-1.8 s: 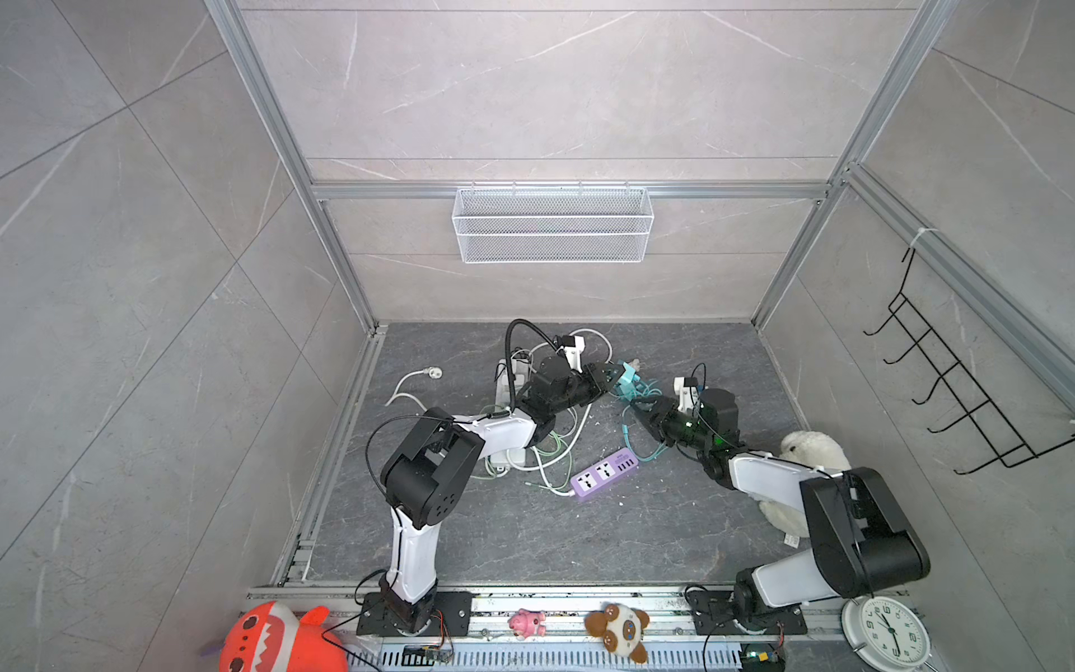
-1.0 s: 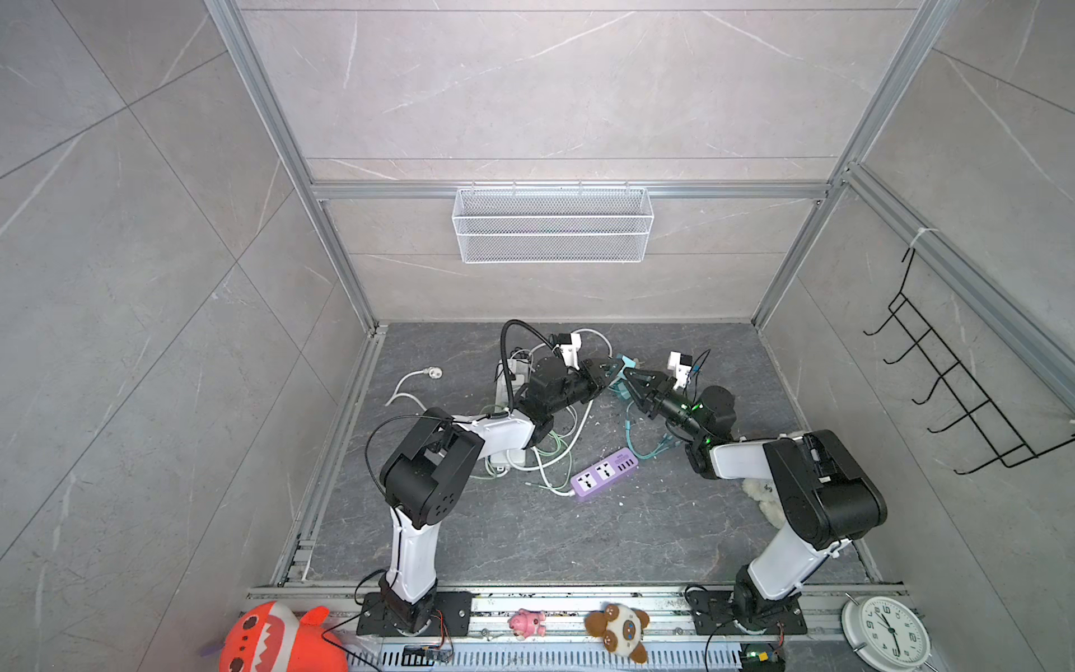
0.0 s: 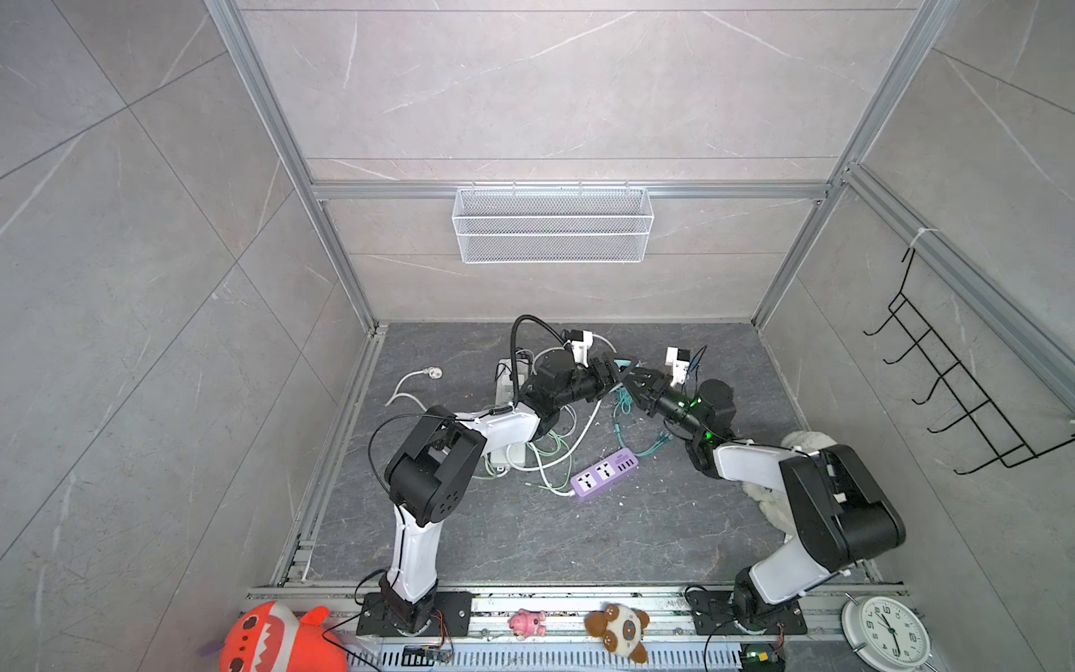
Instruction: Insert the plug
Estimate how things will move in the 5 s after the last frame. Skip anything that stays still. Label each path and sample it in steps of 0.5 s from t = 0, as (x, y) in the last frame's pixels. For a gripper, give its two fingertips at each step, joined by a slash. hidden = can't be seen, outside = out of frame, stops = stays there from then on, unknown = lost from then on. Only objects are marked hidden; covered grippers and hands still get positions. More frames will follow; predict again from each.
purple power strip: (605, 472) (605, 472) (606, 472) (611, 476) (632, 496) (632, 496) (632, 496) (627, 487) (622, 477) stops
teal plug with cable: (623, 365) (632, 408) (640, 452) (647, 482) (647, 454) hidden hidden hidden hidden hidden hidden
robot's left gripper: (623, 374)/(638, 361) (569, 390)/(595, 383) (577, 467)/(598, 471) (588, 477)/(607, 480) (605, 494)/(627, 496) (585, 476)/(599, 478) (589, 485)/(598, 487) (596, 488)/(604, 490) (599, 490)/(607, 492) (603, 487)/(611, 488) (593, 471)/(599, 471)
robot's right gripper: (620, 369)/(620, 374) (650, 399)/(656, 404) (654, 461)/(662, 465) (644, 490)/(654, 493) (645, 461)/(655, 465) (646, 486)/(656, 490) (646, 496)/(657, 501) (663, 504)/(674, 509) (639, 452)/(649, 456) (628, 454)/(638, 457) (623, 460)/(633, 462)

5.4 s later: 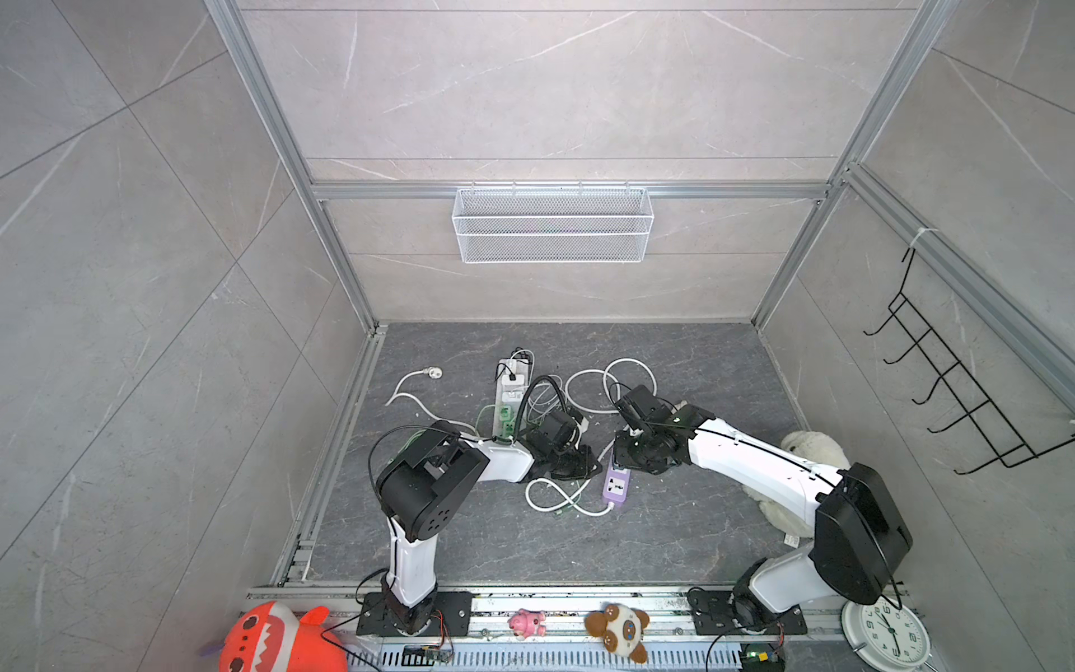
robot's left gripper: (594, 469)/(600, 468) (594, 468)/(600, 468) (593, 468)/(600, 467) (592, 468)/(599, 467) (568, 446)/(593, 443) (563, 401)/(599, 402) (622, 376)/(648, 391) (669, 434)/(680, 448) (660, 430)/(671, 444) (647, 419)/(660, 434) (642, 419)/(657, 436)
robot's right gripper: (618, 458)/(628, 460) (617, 454)/(628, 457) (618, 457)/(628, 460) (615, 462)/(626, 464) (611, 463)/(622, 465) (617, 445)/(641, 448) (690, 429)/(710, 439) (698, 433)/(712, 444) (698, 435)/(710, 444) stops

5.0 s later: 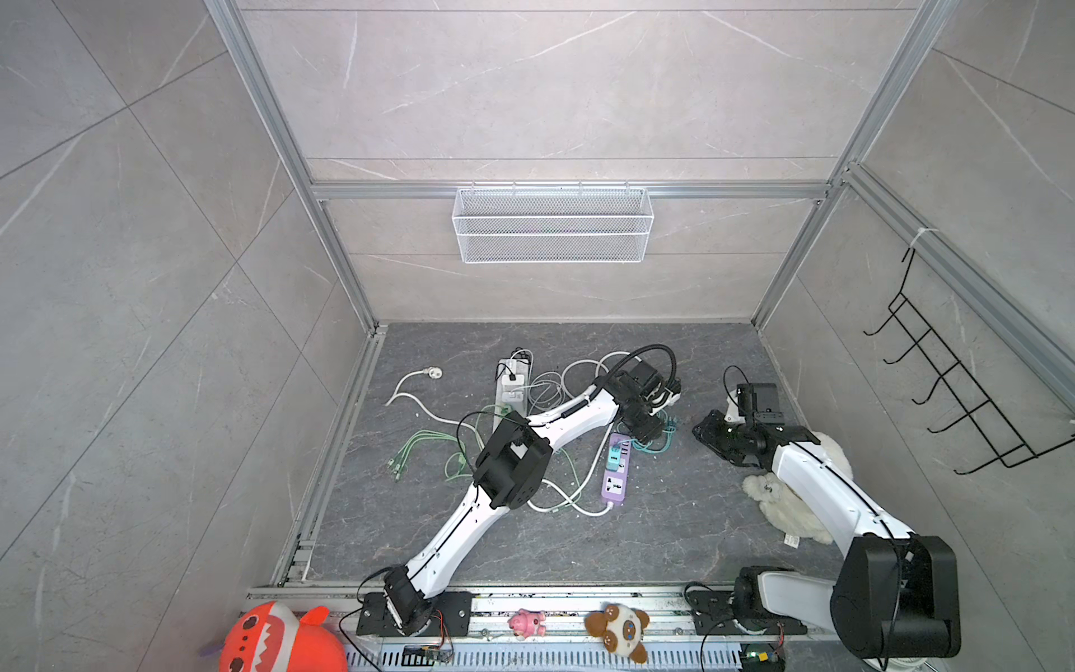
purple power strip: (616, 467) (614, 468) (607, 472) (599, 476) stops
teal plug with cable: (616, 455) (614, 456) (607, 460) (600, 464) stops
robot's left gripper: (642, 419)/(657, 436) (638, 418)/(652, 437) (639, 418)/(647, 429) (640, 408)/(649, 420) (654, 406)/(660, 414) (649, 427)/(661, 444) (648, 428)/(660, 442) (641, 429)/(653, 442) (632, 439)/(640, 447) (636, 427)/(644, 435) (651, 428)/(657, 439)
robot's right gripper: (693, 430)/(704, 438) (694, 427)/(705, 435) (694, 423)/(705, 431) (685, 415)/(695, 423) (670, 421)/(679, 430) (675, 434)/(686, 442) (691, 432)/(702, 441) (692, 430)/(703, 438) (692, 428)/(703, 436) (679, 426)/(688, 436) (671, 416)/(679, 426)

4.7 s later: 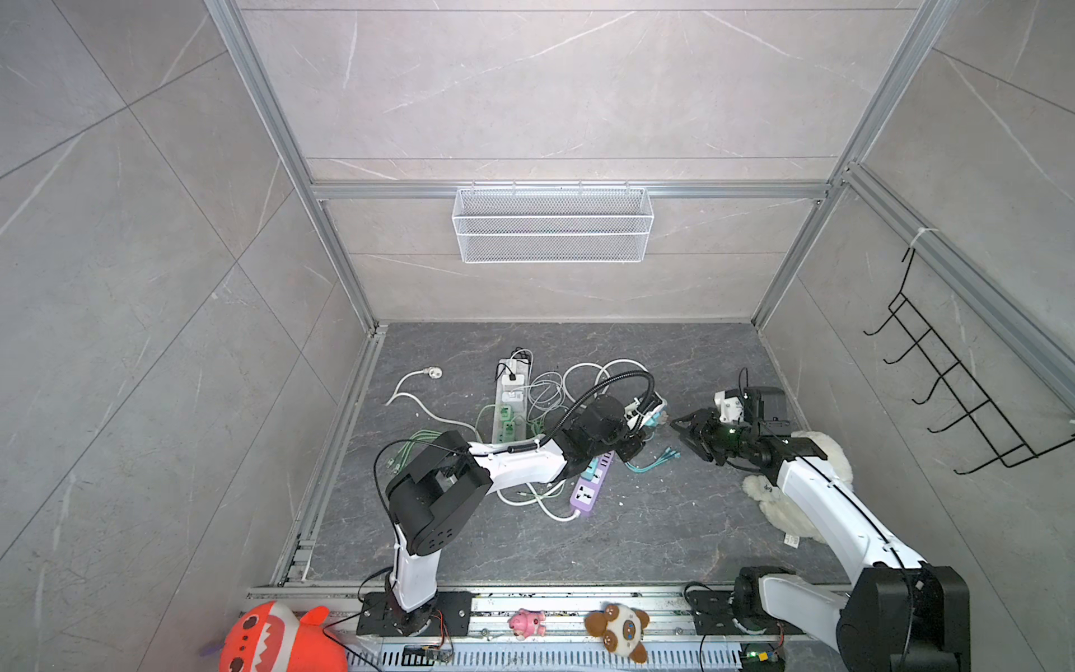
teal plug with cable: (652, 418) (652, 427) (645, 428) (635, 429) (626, 428) (616, 420) (613, 412) hidden hidden hidden hidden
robot's left gripper: (646, 419)/(654, 429) (650, 428)/(653, 438) (648, 438)/(648, 447) (636, 439)/(637, 448) (624, 433)/(625, 441) (615, 424)/(616, 432) (617, 416)/(619, 425) (618, 419)/(622, 429) (616, 414)/(620, 424) stops
robot's right gripper: (671, 423)/(679, 435) (670, 421)/(679, 426) (653, 431)/(660, 430) (630, 430)/(636, 426) (616, 424)/(622, 419) (618, 430)/(624, 424) (614, 419)/(623, 419) (616, 404)/(628, 414) stops

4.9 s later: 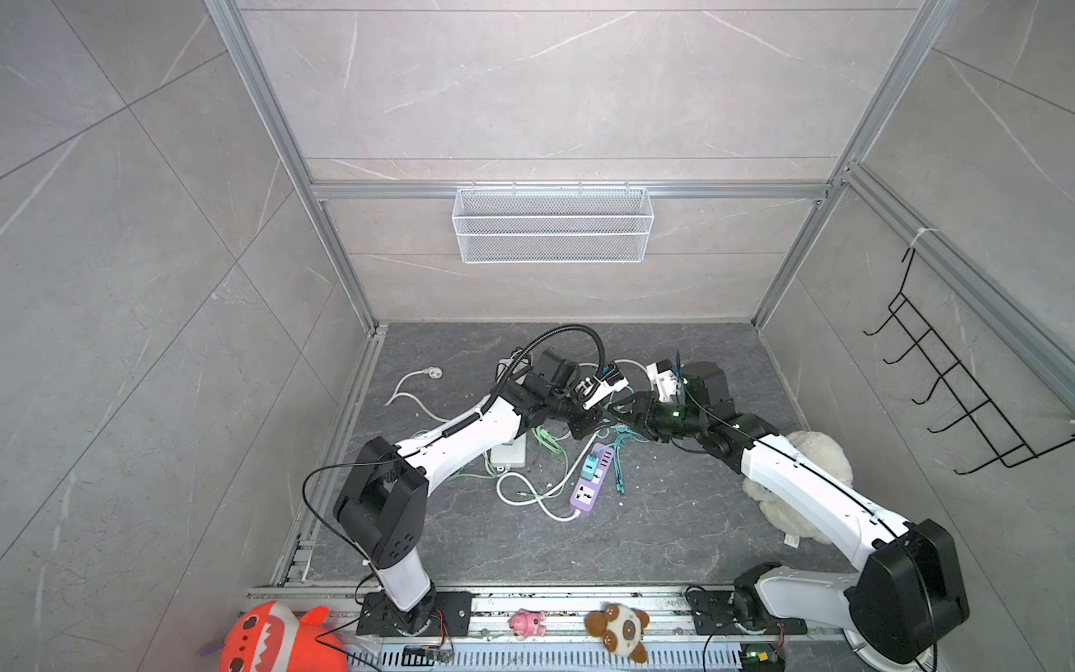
teal plug with cable: hidden (621, 413) (614, 434) (618, 481) (593, 492) (581, 485) hidden hidden hidden hidden hidden
robot's left gripper: (611, 412)/(617, 423) (599, 404)/(609, 421) (564, 466)/(568, 469) (579, 480)/(581, 482) (560, 461)/(571, 469) (538, 468)/(551, 475) (538, 466)/(551, 473) (538, 465)/(551, 472) (537, 463)/(551, 469) (538, 458)/(551, 465) (543, 472)/(555, 479)
robot's right gripper: (610, 409)/(619, 416) (623, 406)/(635, 413) (616, 428)/(626, 427) (621, 480)/(632, 479) (595, 489)/(605, 482) (579, 484)/(590, 473) stops

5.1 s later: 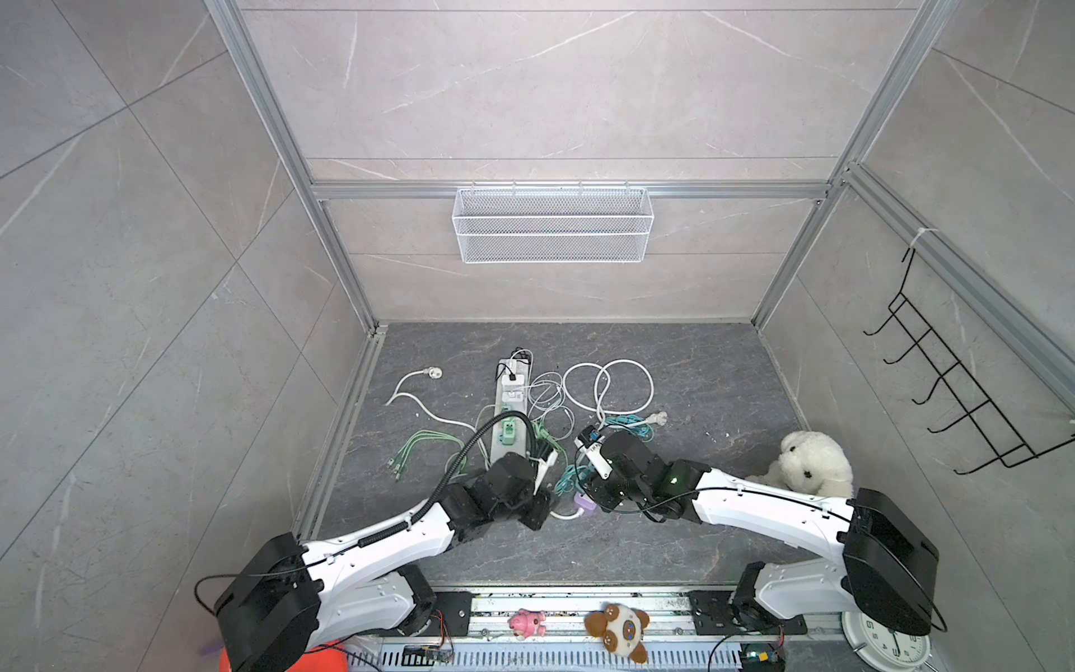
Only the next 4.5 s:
robot's left gripper: (545, 493)/(558, 501) (554, 514)/(566, 519) (538, 485)/(548, 486) (538, 470)/(548, 471) (507, 448)/(531, 453) (479, 442)/(509, 445) (437, 424)/(477, 421) (384, 434)/(427, 424) (406, 432)/(447, 429) (404, 424)/(445, 420)
robot's right gripper: (583, 484)/(595, 473) (585, 484)/(598, 473) (585, 481)/(598, 472) (581, 483)/(594, 473) (573, 478)/(587, 469) (583, 496)/(602, 482) (602, 447)/(645, 431) (672, 399)/(718, 397) (687, 414)/(730, 418) (680, 411)/(722, 413)

